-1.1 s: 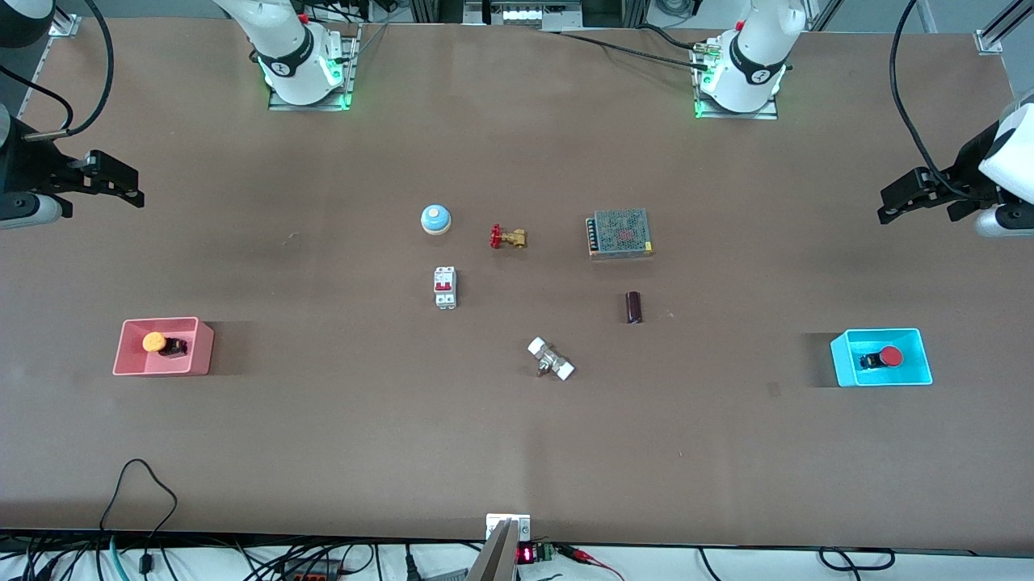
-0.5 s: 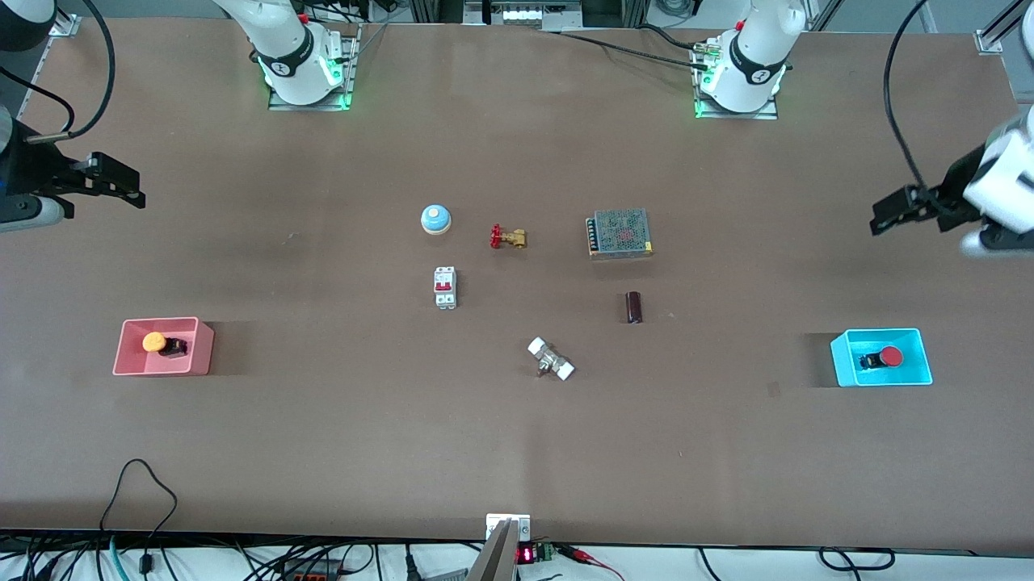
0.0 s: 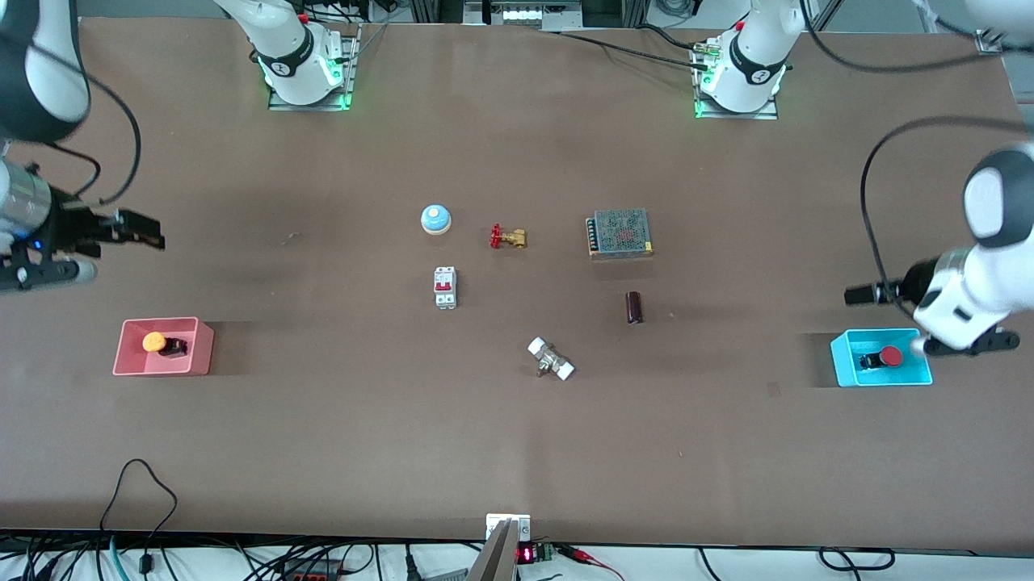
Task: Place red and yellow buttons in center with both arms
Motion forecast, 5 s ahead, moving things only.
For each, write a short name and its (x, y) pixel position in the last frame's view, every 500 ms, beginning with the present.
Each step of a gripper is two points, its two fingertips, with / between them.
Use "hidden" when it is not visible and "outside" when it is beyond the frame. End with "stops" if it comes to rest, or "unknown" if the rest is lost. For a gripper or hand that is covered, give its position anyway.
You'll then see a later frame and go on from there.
yellow push button: (163, 344) (163, 344) (163, 344) (163, 344) (163, 344) (163, 344) (163, 344) (163, 344) (172, 341) (210, 327) (249, 313)
red push button: (882, 358) (882, 358) (882, 358) (882, 358) (882, 358) (882, 358) (882, 358) (884, 360) (881, 360) (833, 341) (785, 321)
robot's left gripper: (848, 298)/(900, 292) (879, 346)/(925, 342) (866, 346)/(909, 342) (860, 349)/(903, 347) (859, 352)/(901, 349) (860, 351)/(889, 349) (862, 353)/(888, 352) (865, 354)/(884, 353) (889, 360)/(909, 359) (861, 316)/(883, 316) (755, 292)/(774, 292)
robot's right gripper: (100, 252)/(159, 244) (87, 323)/(141, 310) (99, 358)/(152, 345) (123, 356)/(172, 344) (129, 353)/(177, 341) (132, 351)/(179, 340) (141, 350)/(180, 341) (150, 350)/(175, 343) (154, 350)/(172, 345) (110, 327)/(130, 321) (190, 296)/(211, 293)

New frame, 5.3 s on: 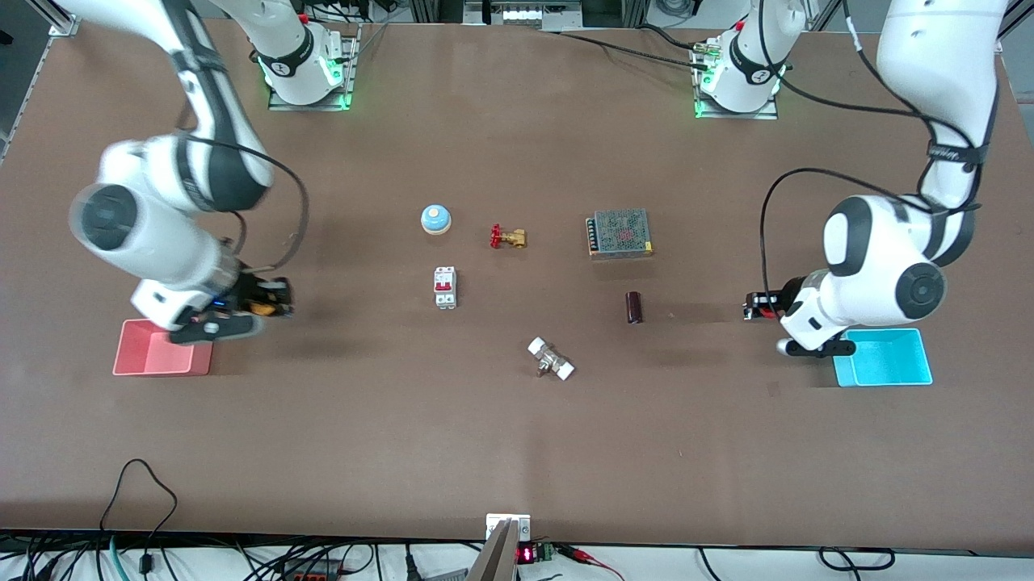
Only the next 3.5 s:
yellow push button: (268, 307) (306, 311) (324, 311) (340, 308) stops
robot's left gripper: (748, 302)/(766, 302) (735, 315)/(752, 315) (756, 328)/(800, 329) (873, 327)/(927, 322) (891, 298)/(949, 296) (890, 248)/(954, 246) stops
robot's right gripper: (260, 311)/(279, 308) (299, 316)/(316, 313) (313, 315)/(330, 313) (330, 314)/(347, 311) (332, 314)/(349, 311) (326, 314)/(357, 308) (297, 322)/(343, 315) (110, 230)/(174, 233)

